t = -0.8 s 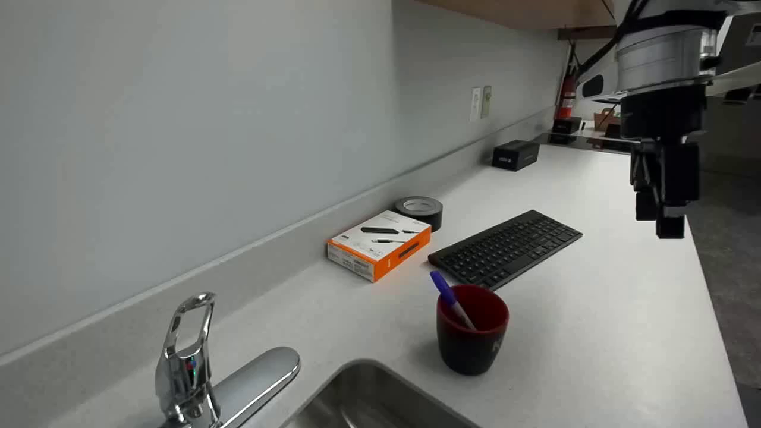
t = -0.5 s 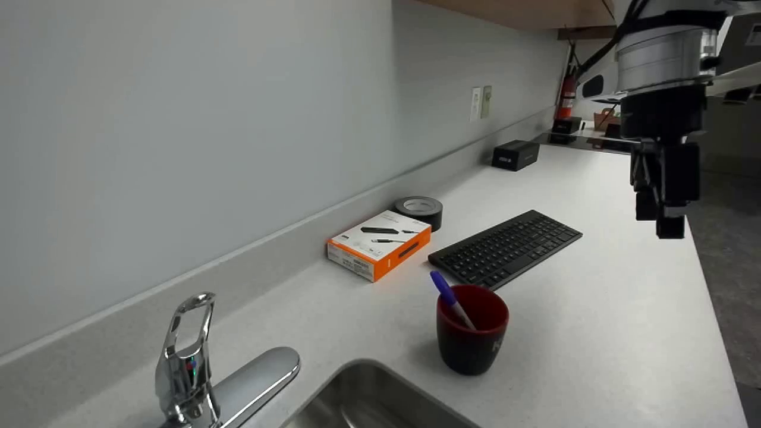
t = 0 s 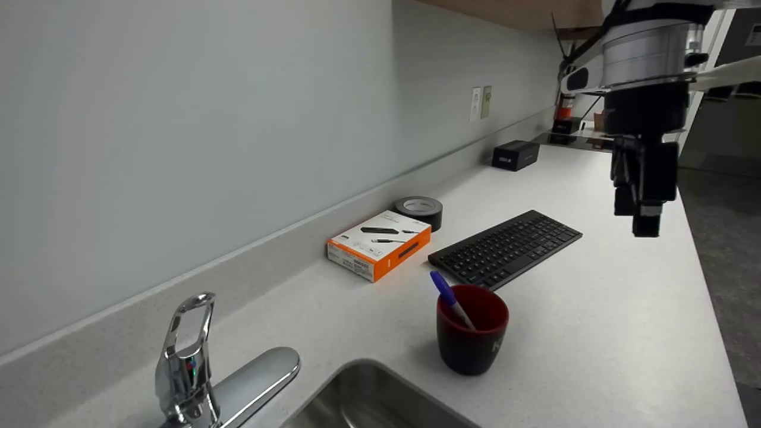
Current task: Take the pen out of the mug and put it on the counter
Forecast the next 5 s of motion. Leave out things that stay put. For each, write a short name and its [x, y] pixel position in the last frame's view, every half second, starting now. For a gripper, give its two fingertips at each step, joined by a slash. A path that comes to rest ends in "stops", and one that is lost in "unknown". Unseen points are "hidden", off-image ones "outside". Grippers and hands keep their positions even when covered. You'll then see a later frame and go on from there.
grey pen with blue cap: [461, 310] [461, 310] [461, 310] [461, 310] [461, 310] [461, 310] [461, 310] [461, 310] [464, 308] [465, 257] [535, 254]
gripper: [627, 214]/[647, 234] [544, 210]/[548, 235] [544, 213]/[548, 237] [522, 229]/[525, 255] [484, 250]/[481, 276] [456, 261]/[449, 288] [445, 268]/[437, 295] [441, 285]/[438, 296] [443, 284]/[442, 289] [441, 227]/[440, 230] [510, 196]/[510, 199]

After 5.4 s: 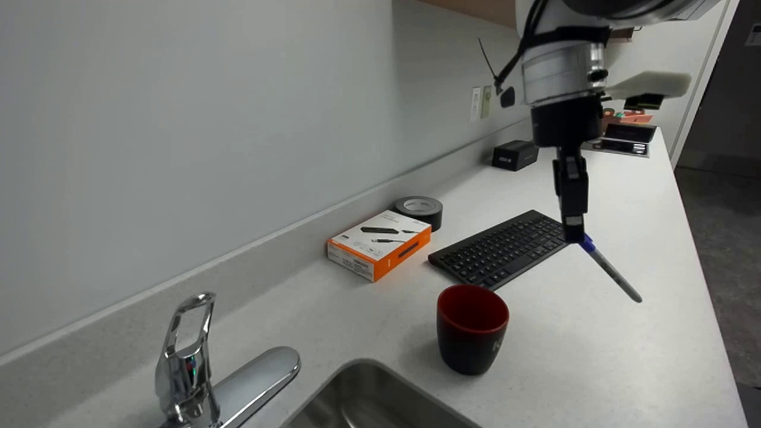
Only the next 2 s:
grey pen with blue cap: [605, 264] [597, 283] [590, 303] [579, 311] [571, 315]
gripper: [574, 237]/[575, 240] [578, 280]/[577, 283] [559, 287]/[558, 290] [540, 285]/[536, 297] [533, 281]/[525, 303]

